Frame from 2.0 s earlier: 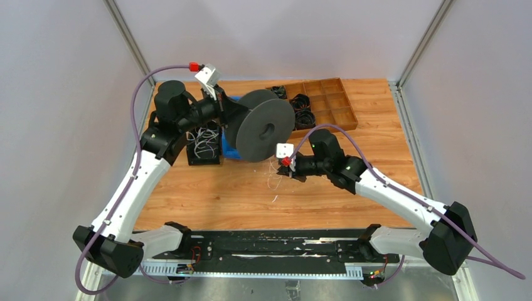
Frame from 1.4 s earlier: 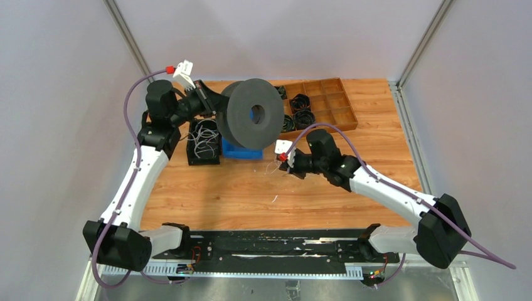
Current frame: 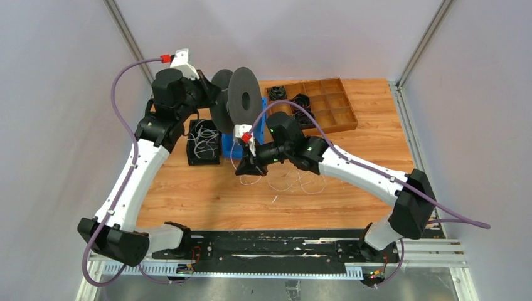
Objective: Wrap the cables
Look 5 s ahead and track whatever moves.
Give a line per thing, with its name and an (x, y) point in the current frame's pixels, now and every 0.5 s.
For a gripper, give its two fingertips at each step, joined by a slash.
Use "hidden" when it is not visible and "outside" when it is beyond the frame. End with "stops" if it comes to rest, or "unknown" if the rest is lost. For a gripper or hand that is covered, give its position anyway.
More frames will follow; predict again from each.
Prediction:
dark grey spool: (236, 101) (237, 104) (238, 109) (241, 114) (244, 113) (248, 111) (250, 110) (251, 116) (252, 121) stops
thin white cable: (276, 176) (271, 176) (268, 170) (271, 167) (276, 164) (278, 162) (280, 162) (283, 161) (285, 161) (286, 164) (287, 166)
robot's left gripper: (219, 87)/(219, 87) (222, 90)/(222, 90) (227, 94)/(227, 94) (235, 99)/(235, 99) (237, 97)/(237, 97) (239, 96)/(239, 96) (241, 96)/(241, 96) (242, 103)/(243, 103) stops
robot's right gripper: (235, 174)/(235, 173) (228, 149)/(228, 148) (236, 121)/(236, 120) (250, 101)/(250, 100) (263, 89)/(263, 88) (269, 79)/(269, 79) (274, 77)/(274, 76) (292, 67)/(292, 66) (292, 103)/(295, 100) (290, 131)/(296, 120) (267, 147)/(274, 140)

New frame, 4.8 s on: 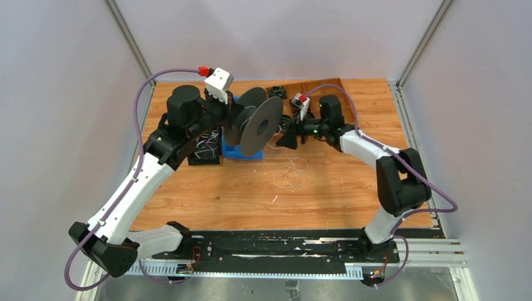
dark grey spool: (254, 121) (252, 121) (242, 113) (238, 111) (236, 110) (233, 110) (235, 114) (240, 117) (247, 121) (252, 124) (253, 126)
thin white cable: (286, 165) (287, 168) (284, 172) (274, 178) (262, 183) (251, 189) (262, 169) (269, 150) (273, 136) (278, 126) (281, 136)
robot's left gripper: (244, 105)/(244, 105) (243, 104)/(243, 104) (230, 97)/(230, 97) (222, 94)/(222, 94) (220, 94)/(220, 94) (221, 96)/(221, 96) (225, 98)/(225, 98) (231, 103)/(231, 103) (239, 106)/(239, 106) (246, 109)/(246, 109) (247, 111)/(247, 111)
robot's right gripper: (276, 143)/(283, 134) (265, 150)/(270, 145) (266, 169)/(266, 168) (254, 201)/(254, 201) (238, 221)/(238, 221) (233, 193)/(233, 192) (238, 137)/(238, 136) (251, 86)/(251, 85) (261, 68)/(261, 67) (266, 64)/(266, 63) (283, 82)/(283, 81)

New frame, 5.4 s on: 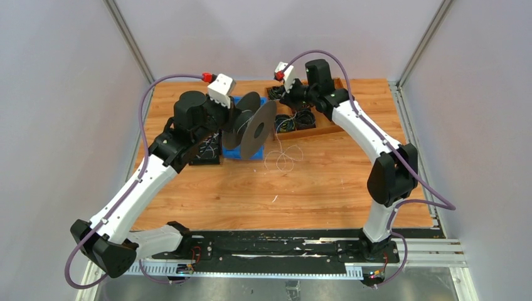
dark grey spool: (249, 126) (246, 125) (247, 126) (249, 126) (249, 124) (253, 123) (259, 125) (259, 123) (252, 119) (238, 111) (225, 104)
thin white cable: (281, 148) (282, 166) (282, 174) (285, 176) (281, 163) (280, 156) (284, 159) (286, 162) (287, 164) (283, 172) (280, 175)
robot's left gripper: (241, 109)/(241, 109) (236, 108)/(236, 108) (235, 111)/(235, 111) (239, 110)/(239, 110) (237, 107)/(237, 107) (240, 107)/(240, 107) (246, 108)/(246, 108) (245, 105)/(245, 105) (241, 103)/(241, 103) (220, 97)/(220, 97) (206, 94)/(206, 94)
robot's right gripper: (280, 101)/(280, 100) (274, 120)/(274, 119) (270, 131)/(271, 131) (270, 137)/(271, 137) (274, 152)/(277, 148) (276, 144)/(280, 140) (275, 142)/(280, 137) (274, 145)/(279, 140) (276, 148)/(276, 147) (271, 164)/(271, 164) (269, 175)/(269, 175)

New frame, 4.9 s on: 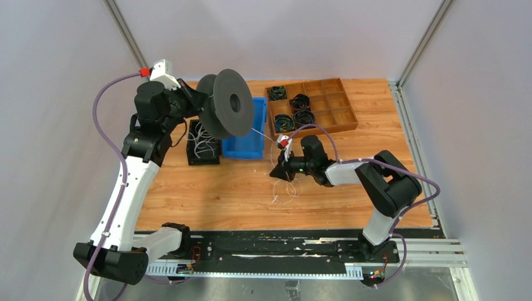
dark grey spool: (225, 104) (223, 103) (220, 104) (224, 109) (231, 115) (238, 122) (243, 131) (249, 133) (253, 134) (255, 135) (257, 134)
thin white cable: (282, 174) (268, 186) (251, 179) (249, 178) (251, 174) (260, 160) (269, 145) (276, 130) (282, 117) (288, 116) (287, 127)
robot's left gripper: (206, 94)/(206, 94) (203, 93)/(203, 93) (203, 93)/(203, 93) (209, 97)/(209, 97) (218, 100)/(218, 100) (229, 107)/(229, 107) (239, 113)/(240, 113) (243, 118)/(243, 118) stops
robot's right gripper: (269, 175)/(269, 174) (257, 202)/(257, 202) (242, 202)/(242, 202) (239, 197)/(238, 196) (233, 176)/(233, 175) (236, 155)/(236, 154) (247, 127)/(247, 126) (261, 104)/(261, 103) (275, 86)/(276, 86) (290, 88)/(290, 87) (292, 108)/(292, 107)

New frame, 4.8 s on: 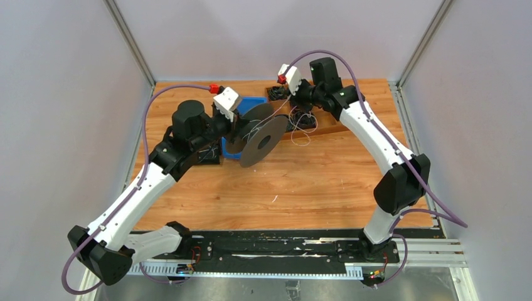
dark grey spool: (256, 135) (257, 132) (258, 129) (259, 124) (259, 122) (255, 119) (246, 114) (236, 110) (230, 107) (229, 110) (231, 113)
thin white cable: (293, 124) (285, 134) (281, 148) (283, 146) (285, 147) (286, 146) (276, 150) (267, 153) (252, 158) (237, 164) (232, 165)
robot's left gripper: (249, 119)/(249, 119) (245, 115)/(245, 115) (245, 111)/(245, 111) (244, 107)/(244, 108) (242, 105)/(242, 105) (241, 102)/(241, 102) (229, 99)/(229, 99) (216, 98)/(216, 98) (212, 97)/(212, 97) (213, 98)/(213, 98) (217, 100)/(217, 100)
robot's right gripper: (292, 102)/(292, 102) (288, 117)/(288, 116) (279, 134)/(279, 133) (273, 141)/(273, 139) (269, 140)/(271, 137) (268, 146)/(269, 143) (272, 156)/(273, 155) (265, 173)/(265, 172) (250, 186)/(250, 185) (234, 191)/(234, 190) (228, 179)/(228, 178)

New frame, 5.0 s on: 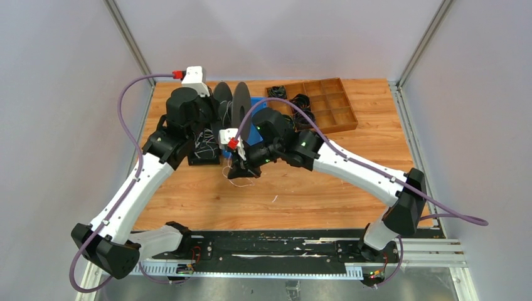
dark grey spool: (231, 113) (236, 120) (242, 128) (247, 132) (251, 132) (256, 133) (258, 133) (258, 134) (258, 133) (256, 128) (250, 120)
thin white cable: (232, 165) (246, 159) (254, 143) (263, 133) (271, 123) (275, 118) (279, 113) (280, 118) (281, 124) (284, 129) (285, 135)
robot's left gripper: (217, 101)/(217, 101) (224, 104)/(224, 104) (236, 110)/(236, 110) (242, 113)/(242, 113) (246, 116)/(246, 116) (250, 118)/(250, 118) (252, 118)/(252, 118) (252, 120)/(252, 120) (251, 115)/(251, 115) (245, 112)/(245, 112) (237, 105)/(237, 105)
robot's right gripper: (228, 178)/(228, 177) (231, 149)/(231, 148) (243, 124)/(243, 123) (255, 106)/(255, 105) (262, 92)/(263, 91) (273, 84)/(274, 83) (287, 80)/(288, 79) (294, 98)/(294, 97) (289, 118)/(289, 117) (285, 128)/(285, 128) (282, 136)/(282, 136)

